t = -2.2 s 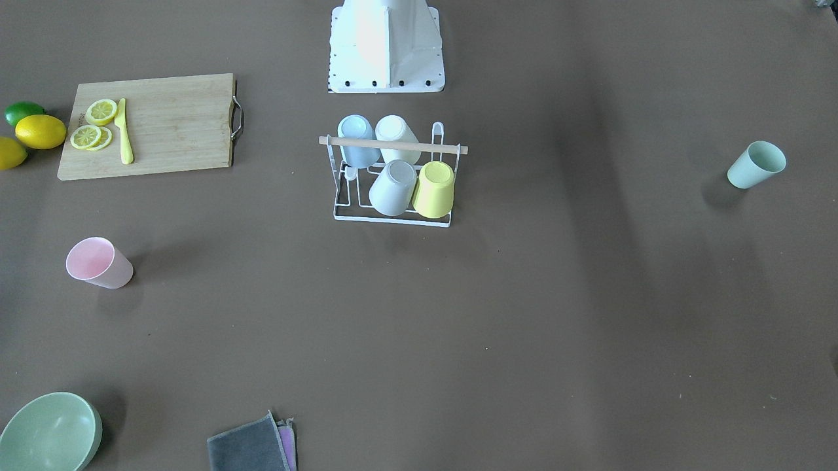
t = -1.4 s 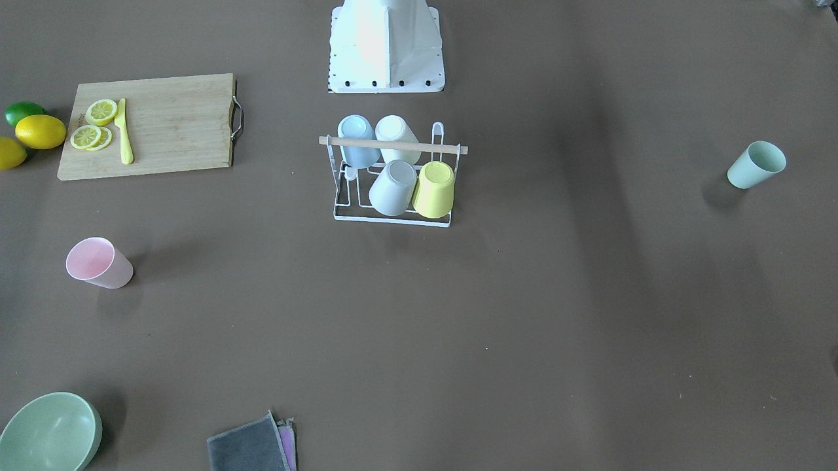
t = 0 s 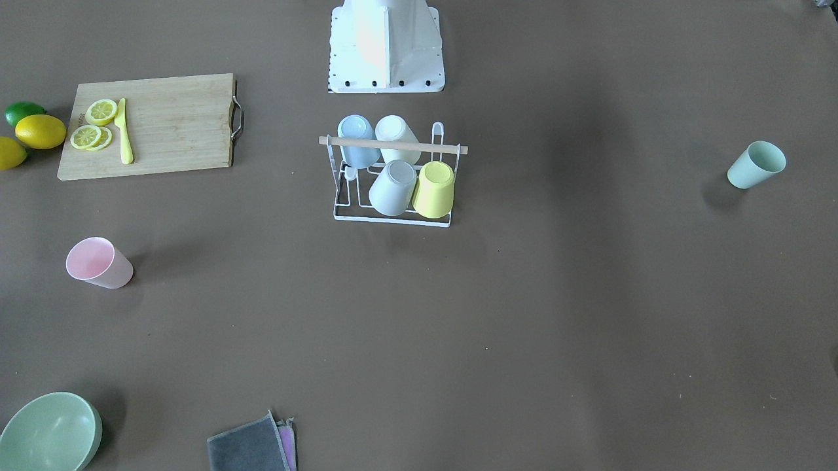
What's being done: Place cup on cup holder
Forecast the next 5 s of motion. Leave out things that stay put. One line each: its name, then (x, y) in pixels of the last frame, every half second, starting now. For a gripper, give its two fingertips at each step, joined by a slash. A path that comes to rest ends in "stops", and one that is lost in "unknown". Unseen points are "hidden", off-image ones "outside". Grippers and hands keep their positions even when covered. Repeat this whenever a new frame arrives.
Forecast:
left gripper: outside outside outside outside outside outside (85, 261)/(135, 291) (93, 264)/(150, 277) (94, 269)/(151, 267) (94, 274)/(147, 258) (94, 279)/(144, 250)
right gripper: outside outside outside outside outside outside outside (817, 217)/(837, 179) (799, 211)/(826, 175) (778, 204)/(812, 171) (757, 197)/(798, 166)

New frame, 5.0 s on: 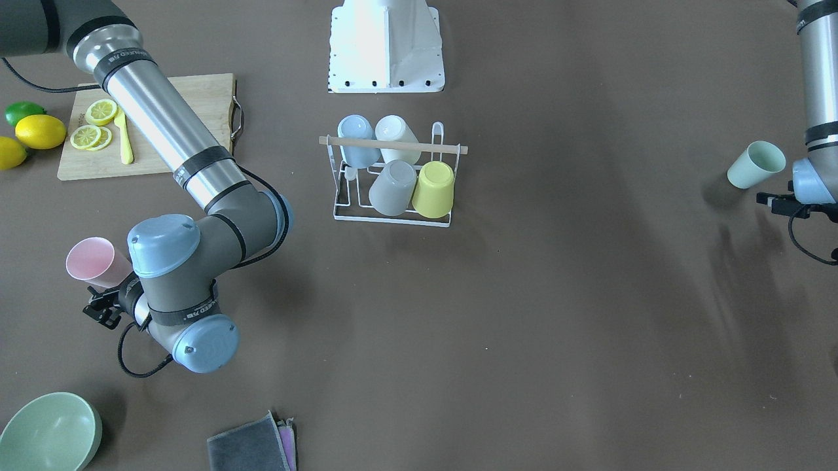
mint green cup: (757, 165) (757, 165) (757, 165) (757, 165) (756, 165) (750, 162) (743, 160) (740, 159) (739, 159) stops
left gripper: (94, 279)/(144, 250) (94, 281)/(137, 249) (94, 284)/(129, 247) (95, 283)/(126, 247) (95, 283)/(123, 247) (91, 283)/(119, 247) (88, 283)/(115, 246) (84, 282)/(113, 245) (80, 281)/(110, 244) (76, 280)/(108, 243) (71, 278)/(103, 243)
right gripper: (757, 198)/(799, 166) (753, 194)/(793, 164) (750, 190)/(788, 162) (745, 188)/(781, 159) (741, 186)/(774, 157) (738, 184)/(768, 155) (734, 182)/(762, 153) (731, 182)/(759, 152) (728, 183)/(758, 152) (725, 183)/(756, 152) (720, 180)/(753, 151)

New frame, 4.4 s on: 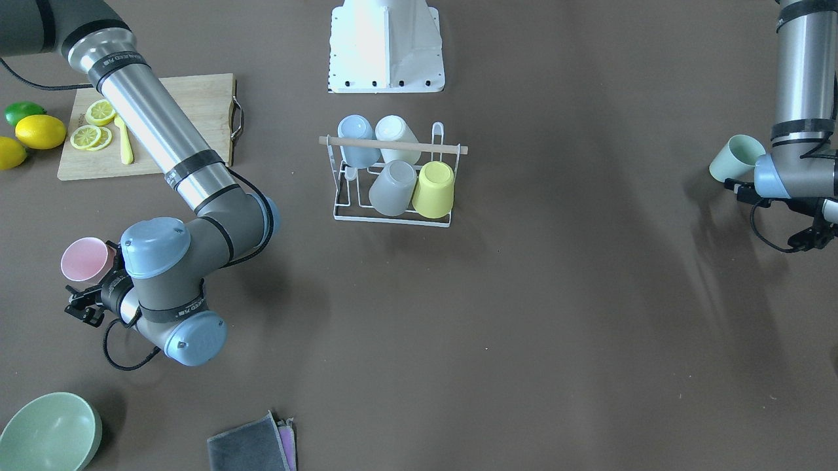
pink cup: (90, 263) (86, 262) (81, 262) (89, 264) (110, 268) (139, 276) (158, 291) (177, 304) (240, 274) (278, 262) (301, 241)
mint green cup: (737, 158) (734, 158) (731, 157) (727, 156) (723, 153) (717, 149) (727, 147) (747, 145) (808, 141) hidden hidden
left gripper: (77, 280)/(109, 243) (71, 278)/(104, 243) (66, 277)/(99, 243) (77, 267)/(103, 258) (106, 249)/(115, 286) (142, 254)/(135, 299) (164, 268)/(144, 311) (185, 279)/(155, 321) (245, 249)/(223, 295) (283, 238)/(263, 283) (307, 217)/(288, 263)
right gripper: (725, 183)/(757, 152) (721, 181)/(753, 151) (716, 178)/(749, 150) (709, 174)/(745, 149) (699, 169)/(740, 148) (694, 162)/(736, 144) (704, 158)/(746, 141) (723, 157)/(765, 138) (786, 157)/(826, 135) outside outside

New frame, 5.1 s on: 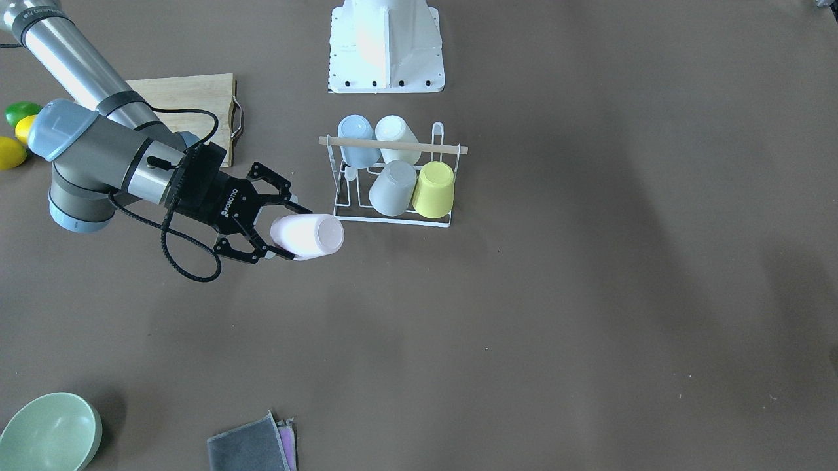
pink cup: (306, 235) (320, 209) (333, 184) (337, 179) (341, 175) (349, 174) (352, 174) (352, 175) (353, 175) (351, 177) (346, 174)
mint green cup: hidden hidden hidden hidden hidden hidden hidden hidden (591, 63) (575, 65) (555, 65)
left gripper: (312, 212)/(293, 258) (320, 185)/(308, 231) (329, 159)/(322, 207) (332, 155)/(326, 203) (335, 152)/(331, 200) (344, 153)/(342, 199) (346, 154)/(345, 199) (346, 155)/(347, 199) (347, 155)/(348, 199) (348, 154)/(344, 200) (348, 151)/(339, 202)
right gripper: outside outside outside outside outside outside outside outside (598, 80)/(588, 34) (583, 79)/(572, 35) (561, 77)/(552, 35)

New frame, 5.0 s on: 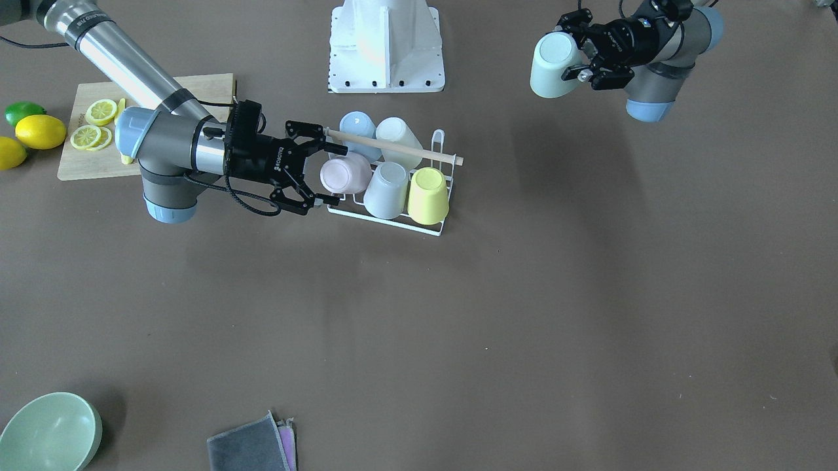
mint green cup: (555, 65) (549, 65) (532, 70) (495, 87) (457, 105) (446, 110) (439, 113) (435, 119) (437, 131) (438, 139) (439, 142)
left gripper: (348, 150)/(339, 201) (333, 155)/(326, 209) (305, 175)/(293, 228) (251, 226)/(223, 272) (197, 276)/(153, 315) outside outside outside outside outside outside
right gripper: (562, 77)/(553, 35) (555, 76)/(548, 32) (537, 80)/(532, 37) (496, 97)/(495, 56) (455, 114)/(457, 76) (443, 119)/(445, 82) (436, 122)/(438, 85) (433, 126)/(432, 89) (435, 130)/(427, 92) (445, 137)/(432, 97) (467, 148)/(449, 104)

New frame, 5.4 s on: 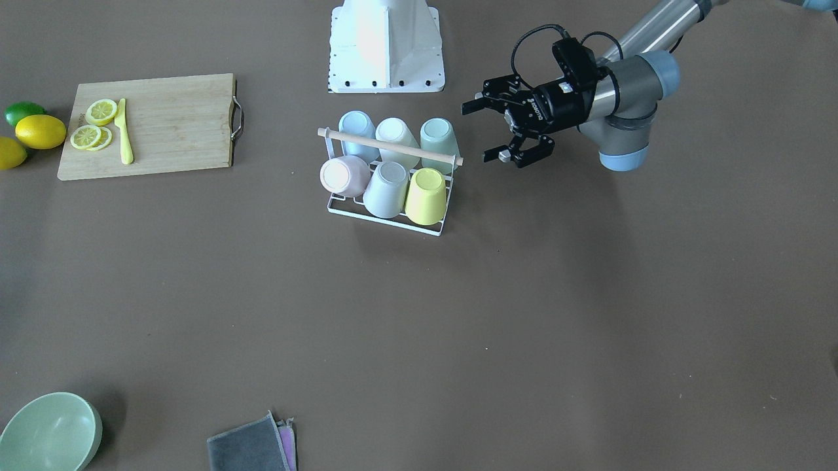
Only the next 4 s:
right gripper: (484, 157)/(462, 109) (602, 263)/(555, 223) outside outside outside outside outside outside outside

